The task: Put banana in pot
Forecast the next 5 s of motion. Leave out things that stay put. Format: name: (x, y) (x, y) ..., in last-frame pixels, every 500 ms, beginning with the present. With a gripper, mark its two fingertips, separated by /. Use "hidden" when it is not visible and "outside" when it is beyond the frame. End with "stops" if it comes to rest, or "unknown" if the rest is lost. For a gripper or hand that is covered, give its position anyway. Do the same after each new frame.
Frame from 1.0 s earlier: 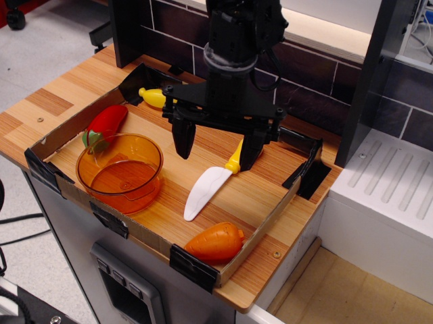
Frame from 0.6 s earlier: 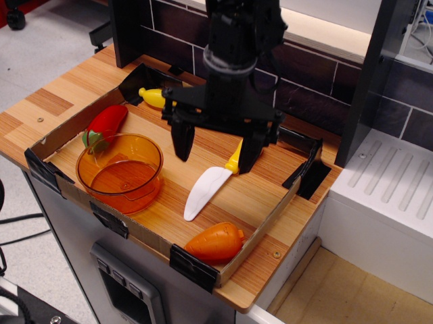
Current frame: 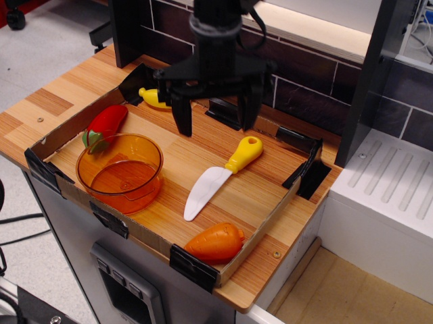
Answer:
yellow toy banana: (166, 99) (166, 99) (166, 99) (166, 99) (166, 100) (165, 101) (165, 101) (169, 102) (185, 97) (182, 115) (167, 130)
black robot gripper: (186, 136)/(246, 130) (166, 108)/(209, 80) (158, 109)/(178, 74) (153, 105)/(163, 73) (154, 111)/(162, 80) (153, 121)/(161, 88) (154, 122)/(161, 90) (161, 115)/(165, 97) (175, 106)/(182, 91) (168, 126)/(181, 109) (151, 143)/(167, 124)

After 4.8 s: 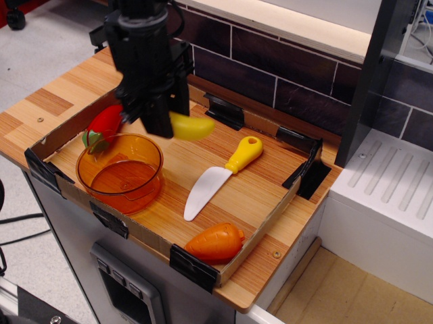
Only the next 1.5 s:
yellow toy banana: (181, 126) (146, 138) (132, 164) (118, 180)
black robot gripper: (164, 138)/(180, 119) (130, 151)/(148, 131) (115, 165)/(138, 146) (115, 162)/(149, 134)

